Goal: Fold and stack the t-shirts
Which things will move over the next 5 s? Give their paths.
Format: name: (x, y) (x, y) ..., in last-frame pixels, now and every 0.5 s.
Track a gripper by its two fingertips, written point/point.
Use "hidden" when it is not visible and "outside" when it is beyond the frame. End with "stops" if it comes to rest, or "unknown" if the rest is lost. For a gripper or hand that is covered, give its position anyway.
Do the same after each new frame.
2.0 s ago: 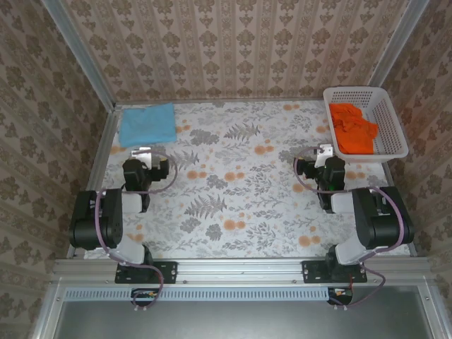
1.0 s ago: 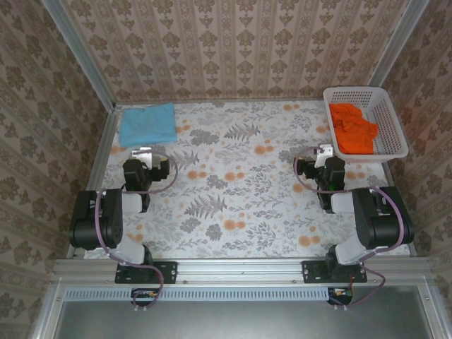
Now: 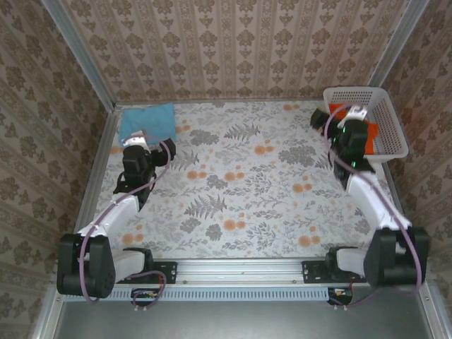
orange t-shirt: (352, 130) (351, 129) (349, 123) (343, 100) (302, 94) (250, 163) (250, 163) (251, 161) (247, 156) (240, 148) (240, 144)
robot's left gripper: (145, 148)/(167, 140) (158, 152)/(180, 146) (164, 151)/(185, 145) (168, 149)/(189, 144) (171, 144)/(192, 141) (177, 158)/(198, 152) (215, 165)/(227, 161) (222, 161)/(222, 161) (209, 134)/(209, 134) (217, 117)/(217, 117) (230, 118)/(230, 119)
robot's right gripper: (320, 111)/(344, 120) (355, 126)/(372, 142) (352, 131)/(353, 132) (359, 84)/(362, 86) (311, 75)/(315, 76) (280, 153)/(298, 158) (265, 175)/(278, 179) (259, 169)/(260, 169) (281, 147)/(282, 147) (287, 130)/(287, 131) (308, 95)/(309, 95)

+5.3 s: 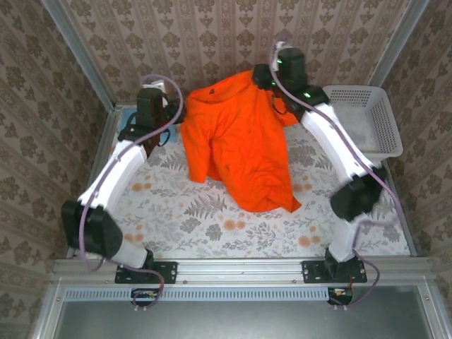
orange t-shirt: (240, 141) (235, 151) (231, 162) (229, 166) (232, 168) (250, 153) (253, 153) (251, 159) stops
robot's left gripper: (172, 107)/(182, 104) (192, 126)/(215, 123) (236, 136)/(255, 141) (244, 138)/(251, 141) (242, 141)/(242, 141) (228, 111)/(228, 111) (218, 95)/(218, 95) (220, 79)/(245, 84) (179, 125)/(197, 121) (170, 175)/(187, 169) (189, 190)/(194, 188)
robot's right gripper: (258, 69)/(266, 71) (280, 142)/(299, 148) (283, 192)/(295, 195) (283, 200)/(283, 200) (292, 178)/(292, 179) (313, 149)/(314, 149) (322, 112)/(322, 112) (300, 105)/(315, 109) (287, 154)/(303, 160) (295, 200)/(309, 206) (296, 219)/(298, 220)

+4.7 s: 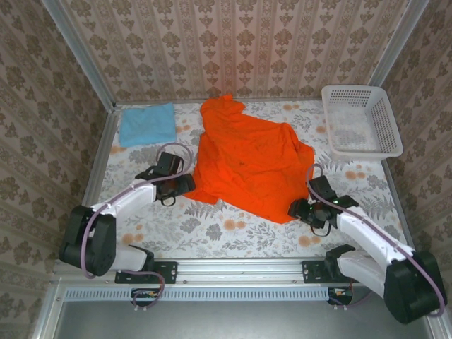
orange t-shirt: (250, 161) (250, 157) (248, 149) (250, 143) (251, 138) (247, 142) (240, 153) stops
robot's left gripper: (173, 190)/(189, 184) (196, 183)/(196, 183) (197, 128)/(197, 128) (196, 124)/(196, 124) (206, 89)/(208, 90) (169, 158)/(195, 168) (181, 153)/(194, 151) (177, 169)/(191, 166) (170, 179)/(190, 169) (181, 183)/(192, 178) (190, 219)/(197, 215)
robot's right gripper: (291, 213)/(304, 218) (294, 210)/(294, 210) (296, 153)/(296, 153) (296, 146)/(297, 147) (300, 98)/(301, 98) (308, 193)/(322, 203) (294, 179)/(304, 184) (295, 190)/(304, 195) (301, 187)/(313, 196) (294, 186)/(306, 193) (296, 200)/(307, 206)

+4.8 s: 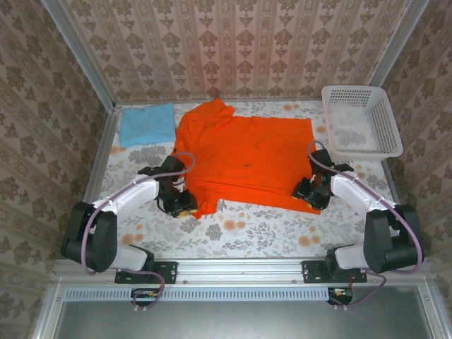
robot's left gripper: (187, 214)/(195, 210) (196, 216)/(197, 216) (186, 223)/(195, 224) (175, 215)/(190, 211) (179, 209)/(186, 202) (177, 207)/(177, 207) (166, 211)/(173, 207) (184, 232)/(190, 227) (190, 218)/(190, 218) (183, 223)/(183, 223) (177, 229)/(177, 229)
robot's right gripper: (296, 197)/(307, 204) (296, 201)/(307, 207) (298, 203)/(308, 209) (304, 202)/(313, 209) (303, 203)/(312, 209) (306, 205)/(313, 211) (307, 204)/(315, 211) (298, 199)/(308, 206) (301, 201)/(312, 209) (316, 207)/(324, 215) (320, 215)/(321, 216)

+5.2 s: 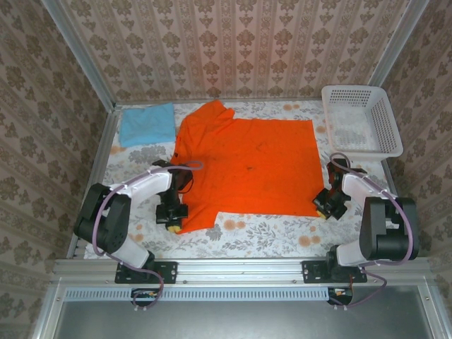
orange t-shirt: (239, 165) (242, 164) (242, 155) (242, 151) (242, 151) (240, 152) (234, 156) (231, 160) (230, 160) (233, 165) (237, 171)
robot's left gripper: (175, 231)/(175, 231) (181, 204)/(181, 204) (188, 160)/(188, 160) (177, 147)/(190, 145) (172, 183)/(184, 179) (170, 189)/(184, 185) (161, 197)/(175, 193) (157, 205)/(175, 198) (153, 205)/(167, 195) (156, 207)/(161, 204) (160, 210)/(163, 208)
robot's right gripper: (321, 215)/(321, 216) (322, 199)/(322, 200) (319, 171)/(320, 171) (320, 164)/(328, 172) (304, 180)/(310, 185) (304, 185)/(309, 188) (305, 187)/(311, 191) (309, 196)/(317, 203) (309, 190)/(318, 196) (314, 191)/(314, 191) (321, 208)/(322, 208)

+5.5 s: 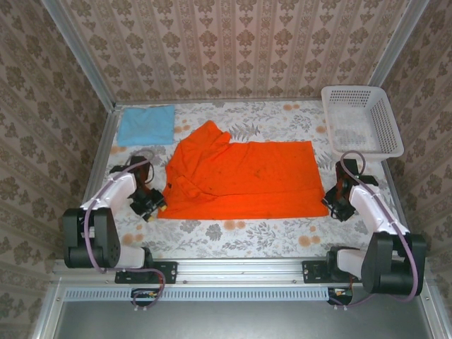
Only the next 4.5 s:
robot's left gripper: (153, 217)/(161, 211) (162, 182)/(169, 178) (164, 191)/(170, 188) (168, 195)/(173, 193) (168, 200)/(173, 198) (167, 201)/(172, 199) (165, 202)/(170, 201) (164, 202)/(168, 201) (154, 184)/(164, 182) (177, 196)/(184, 194)
robot's right gripper: (328, 206)/(337, 215) (258, 166)/(268, 169) (200, 183)/(208, 180) (196, 195)/(205, 189) (196, 196)/(203, 190) (201, 195)/(202, 194) (210, 188)/(210, 188) (219, 185)/(219, 185) (244, 166)/(254, 168) (290, 195)/(295, 198)

